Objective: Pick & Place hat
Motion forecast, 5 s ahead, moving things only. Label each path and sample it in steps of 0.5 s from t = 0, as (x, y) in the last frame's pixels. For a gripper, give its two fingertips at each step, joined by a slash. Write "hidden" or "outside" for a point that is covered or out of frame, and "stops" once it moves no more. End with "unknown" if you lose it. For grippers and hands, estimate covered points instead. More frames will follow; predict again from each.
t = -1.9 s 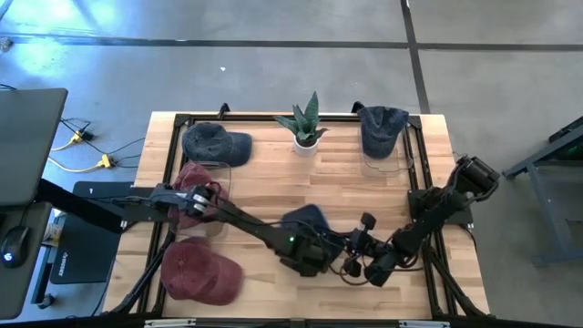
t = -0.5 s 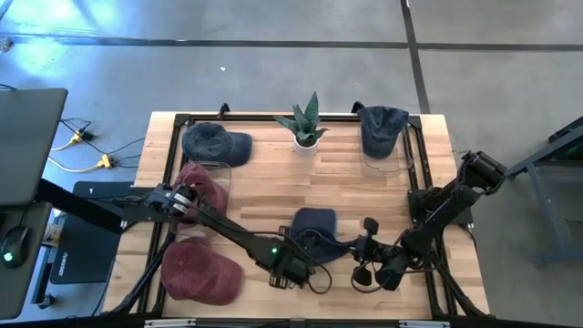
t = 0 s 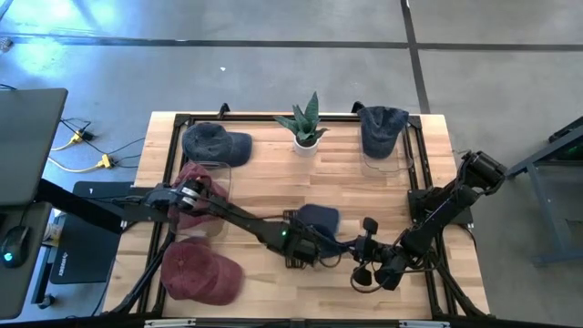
navy blue baseball cap: (318, 234) (316, 234) (315, 234) (315, 234) (315, 234) (320, 231) (349, 204) (381, 117) (382, 141) (384, 123) (384, 130)
robot's left gripper: (300, 236)/(300, 236) (302, 244)/(302, 244) (296, 252)/(296, 252) (270, 237)/(270, 237) (273, 240)/(273, 240) stops
robot's right gripper: (340, 246)/(341, 245) (340, 246)/(340, 244) (344, 244)/(346, 236) (345, 272)/(342, 258) (319, 268)/(316, 256) (323, 257)/(322, 256) (363, 192)/(363, 190) (392, 118)/(393, 115) (392, 123)/(392, 122) (394, 115)/(394, 114) (392, 131)/(392, 130)

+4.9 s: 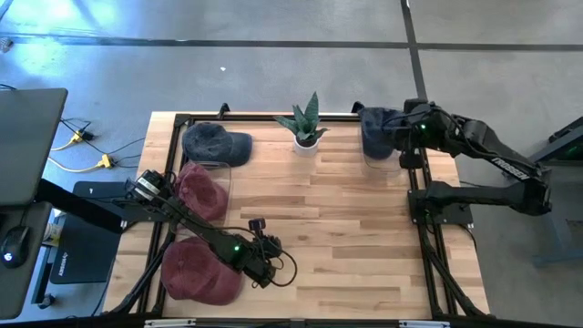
maroon baseball cap: (200, 272) (200, 272) (200, 272) (200, 272) (200, 272) (200, 272) (200, 272) (200, 272) (200, 272) (200, 272) (213, 275)
robot's left gripper: (276, 242)/(276, 242) (278, 243)/(278, 243) (277, 243)/(277, 243) (277, 243)/(277, 243) (277, 243)/(277, 243) (277, 243)/(277, 243) (277, 243)/(277, 243) (278, 244)/(278, 244) (276, 247)/(276, 247) (230, 265)/(230, 265) (191, 257)/(198, 264)
robot's right gripper: (391, 131)/(391, 130) (403, 122)/(403, 120) (399, 132)/(399, 131) (390, 136)/(390, 134) (384, 127)/(384, 124) (385, 113)/(388, 102) (392, 144)/(397, 135) (393, 123)/(397, 119) (346, 159)/(347, 158) (324, 220)/(324, 220) (316, 214)/(316, 213)

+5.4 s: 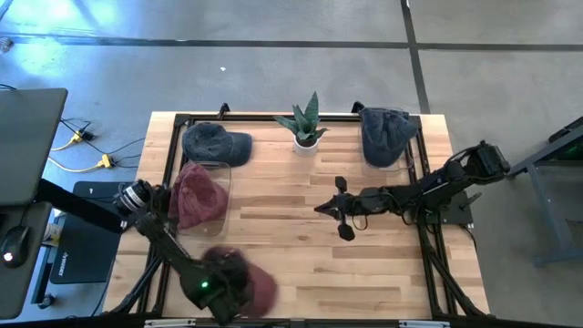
maroon baseball cap: (239, 282) (268, 264) (269, 265) (271, 248) (272, 223) (272, 219) (272, 221) (272, 222) (271, 222) stops
robot's left gripper: (236, 266)/(243, 276) (233, 252)/(240, 262) (241, 255)/(246, 262) (251, 235)/(252, 236) (272, 220)/(272, 220) (262, 254)/(263, 257) (262, 232)/(265, 236) (281, 243)/(281, 244) stops
robot's right gripper: (315, 211)/(315, 210) (316, 215)/(316, 215) (316, 214)/(316, 214) (316, 215)/(316, 215) (317, 215)/(317, 215) (318, 222)/(318, 222) (306, 231)/(305, 221) (302, 231)/(302, 221) (298, 233)/(298, 222) (302, 229)/(302, 218) (290, 226)/(290, 218)

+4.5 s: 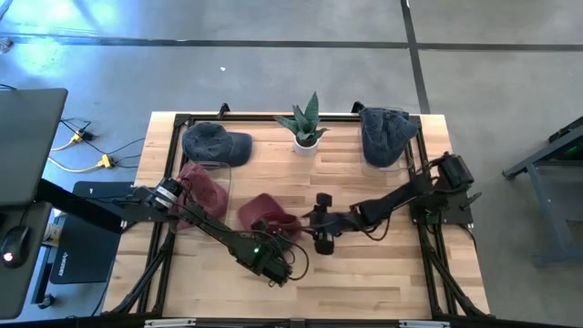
maroon baseball cap: (270, 221) (267, 221) (270, 220) (276, 220) (281, 221) (282, 218) (283, 216) (284, 218) stops
robot's left gripper: (280, 241)/(280, 241) (282, 241)/(282, 241) (280, 244)/(280, 244) (284, 241)/(284, 242) (282, 245)/(282, 245) (267, 240)/(267, 240) (265, 231)/(265, 232) (265, 226)/(265, 226) (277, 236)/(278, 237) (291, 239)/(292, 253) (296, 250)/(296, 254)
robot's right gripper: (302, 229)/(302, 218) (290, 226)/(290, 218) (298, 214)/(298, 214) (302, 216)/(302, 216) (310, 216)/(310, 216) (312, 216)/(312, 216) (313, 220)/(313, 219) (313, 226)/(313, 226) stops

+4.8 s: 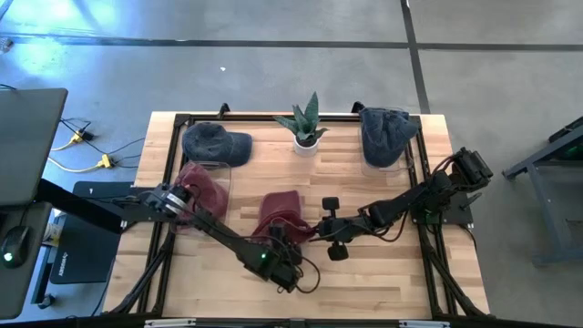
robot's left gripper: (291, 241)/(292, 252) (298, 252)/(298, 253) (276, 237)/(276, 237) (270, 234)/(270, 234) (282, 228)/(282, 228) (279, 239)/(279, 239) (292, 248)/(292, 248) (268, 249)/(268, 249) (279, 245)/(279, 245) (284, 248)/(284, 248) (292, 245)/(293, 249)
robot's right gripper: (312, 230)/(312, 230) (312, 226)/(312, 225) (311, 236)/(311, 223) (302, 223)/(303, 212) (300, 219)/(300, 218) stops

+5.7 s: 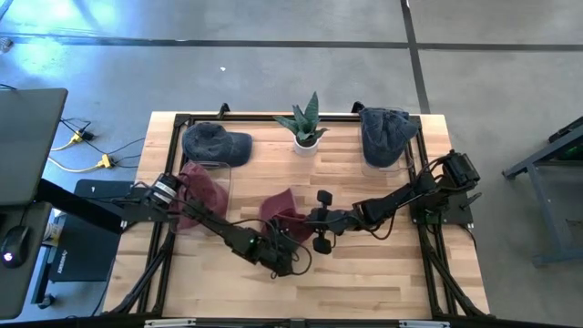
maroon baseball cap: (284, 220) (293, 236) (282, 236) (260, 220) (225, 190) (212, 182) (218, 184) (215, 180) (209, 179) (205, 187) (208, 186)
robot's left gripper: (294, 236)/(296, 247) (307, 256)/(307, 256) (294, 241)/(294, 242) (263, 209)/(263, 209) (225, 174)/(225, 174) (222, 183)/(222, 183) (221, 173)/(221, 173) (216, 159)/(216, 159) (209, 149)/(209, 149) (205, 173)/(205, 173) (217, 187)/(217, 187)
robot's right gripper: (299, 222)/(299, 221) (305, 230)/(305, 222) (328, 245)/(325, 233) (328, 230)/(326, 218) stops

